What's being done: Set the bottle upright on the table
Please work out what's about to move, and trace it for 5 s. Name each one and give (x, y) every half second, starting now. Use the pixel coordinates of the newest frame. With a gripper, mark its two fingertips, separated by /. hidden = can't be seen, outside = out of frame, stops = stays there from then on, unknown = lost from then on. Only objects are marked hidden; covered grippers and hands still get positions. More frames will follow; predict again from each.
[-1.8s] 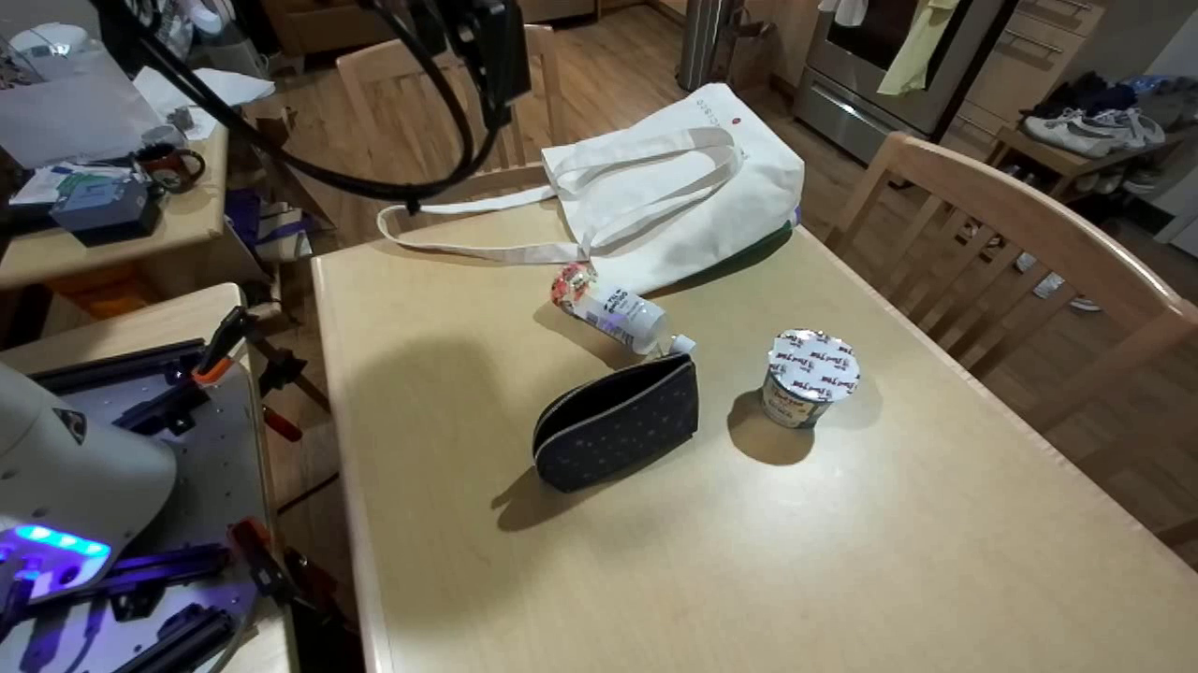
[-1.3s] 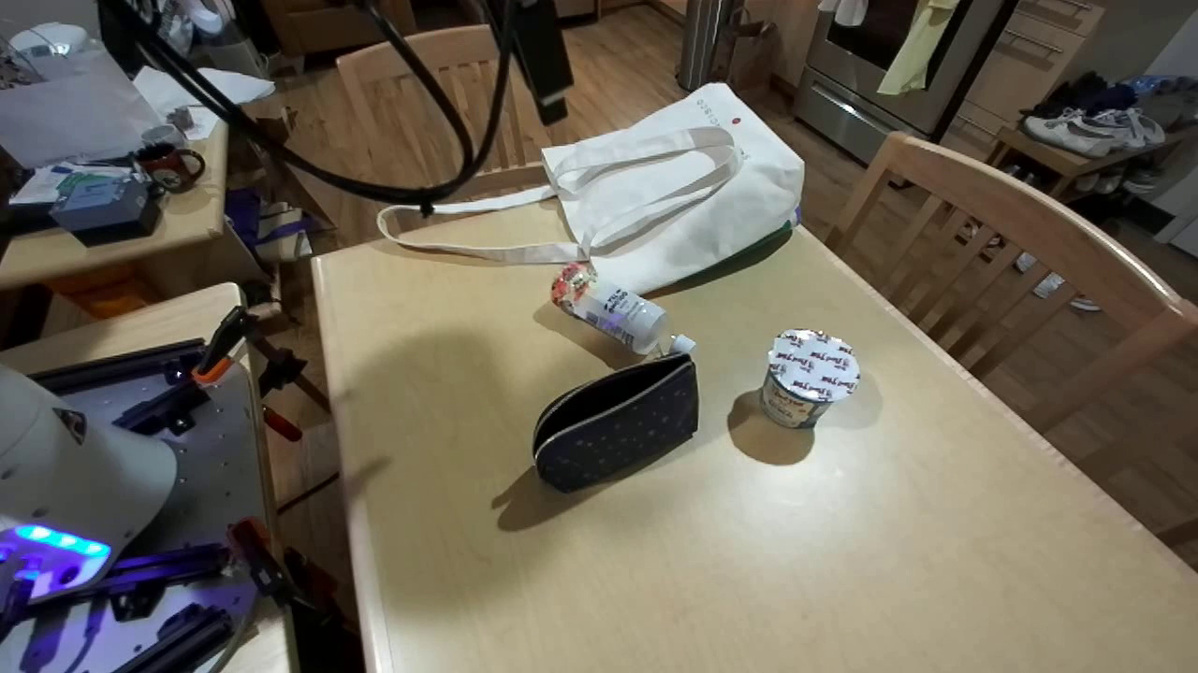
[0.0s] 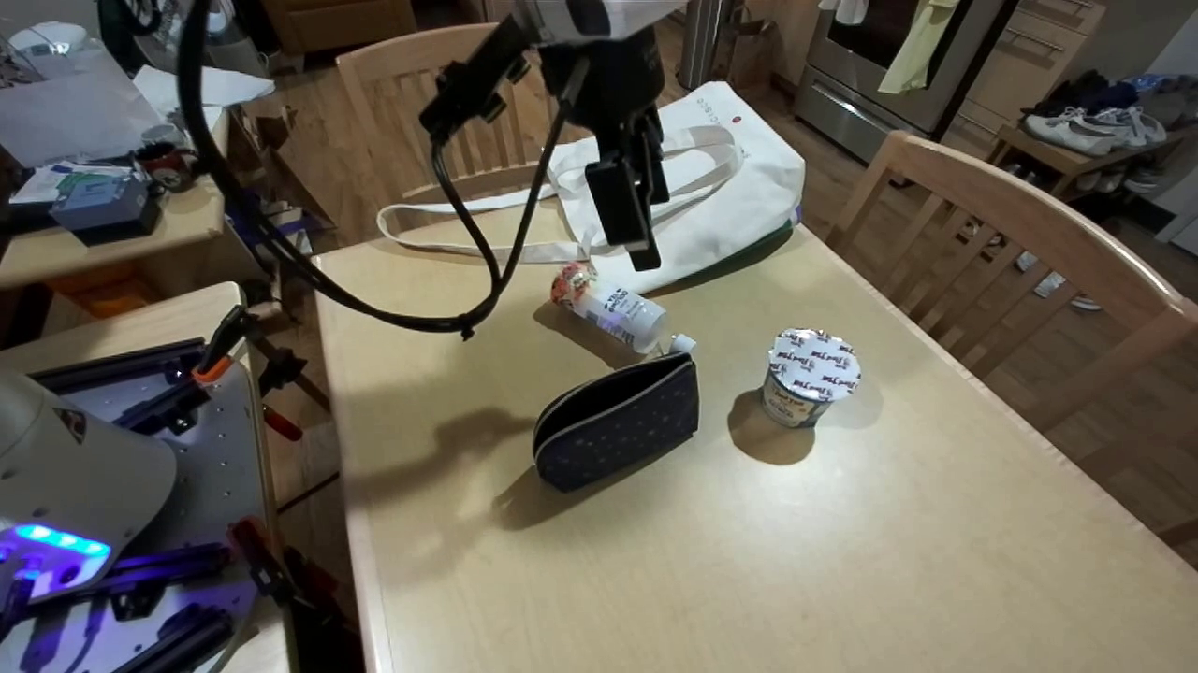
gripper: (648, 267)/(659, 207) (663, 294)/(685, 234) (709, 255)/(735, 199) (696, 242)/(720, 191) (703, 287)/(728, 240) (702, 295)/(729, 249) (675, 311)/(711, 273) (642, 308)/(684, 275) (620, 332)/(669, 303) (631, 364)/(682, 331) (645, 358)/(697, 322)

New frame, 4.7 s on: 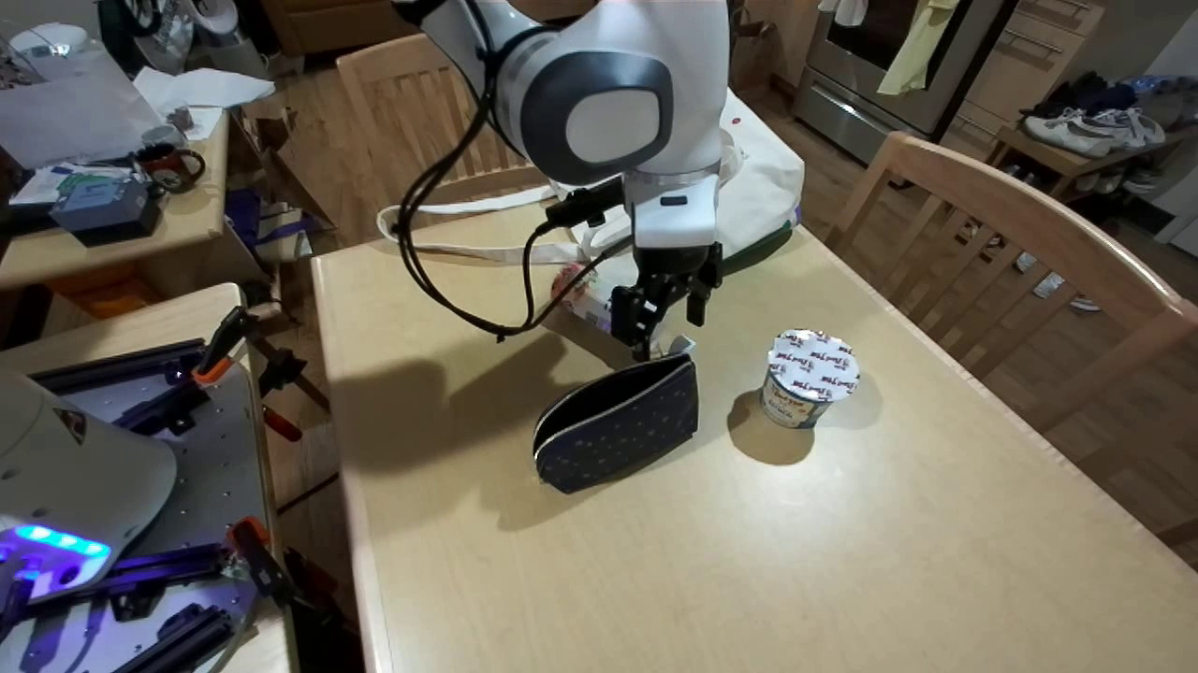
plastic bottle with white cap: (618, 312) (617, 313) (616, 313) (615, 314) (608, 314) (654, 323) (700, 292) (720, 279) (698, 287) stops
gripper: (643, 361)/(693, 326) (641, 356)/(694, 321) (634, 355)/(687, 321) (636, 365)/(676, 337) (646, 362)/(665, 348) (697, 364)/(714, 347) (764, 283)/(773, 266) (776, 239)/(781, 224) (759, 258)/(764, 243) (760, 236)/(768, 223) (755, 247)/(764, 233)

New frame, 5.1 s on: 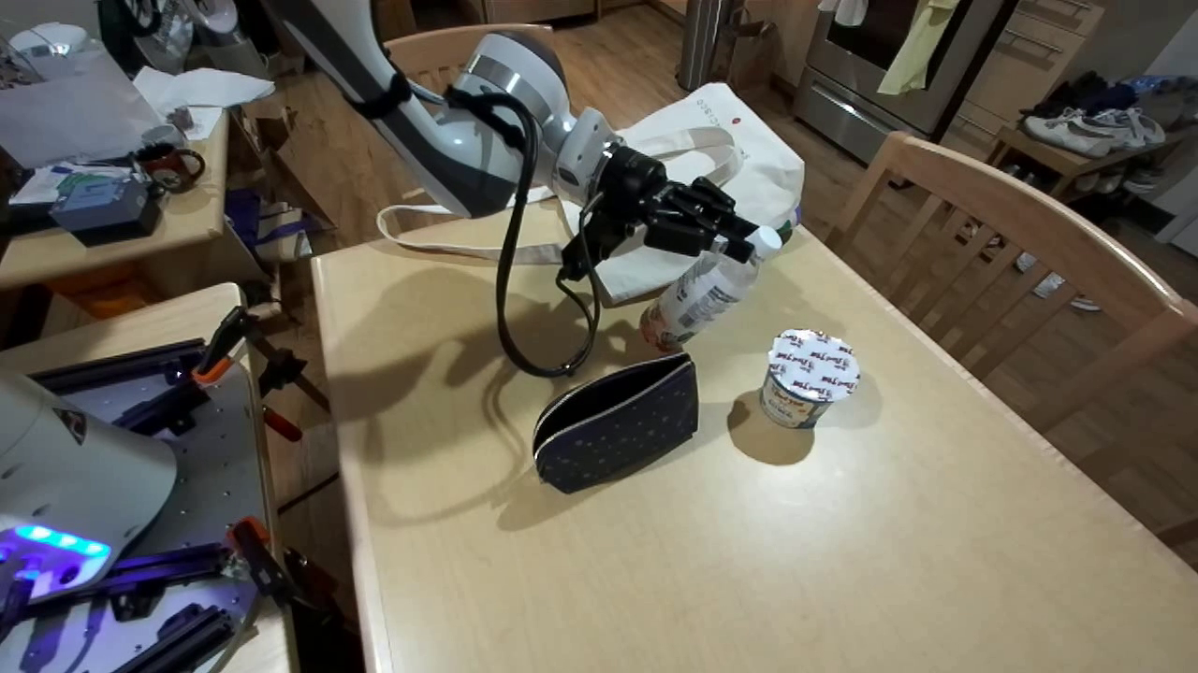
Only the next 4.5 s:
plastic bottle with white cap: (706, 293) (720, 275) (734, 256) (724, 290) (732, 282) (744, 286) stops
gripper: (753, 251)/(762, 237) (769, 197)/(780, 183) (755, 191)/(766, 176) (740, 228)/(749, 213) (741, 231)/(751, 214) (685, 292)/(699, 268) (627, 352)/(654, 310) (592, 340)/(617, 297) (520, 338)/(548, 296) (515, 328)/(542, 286)

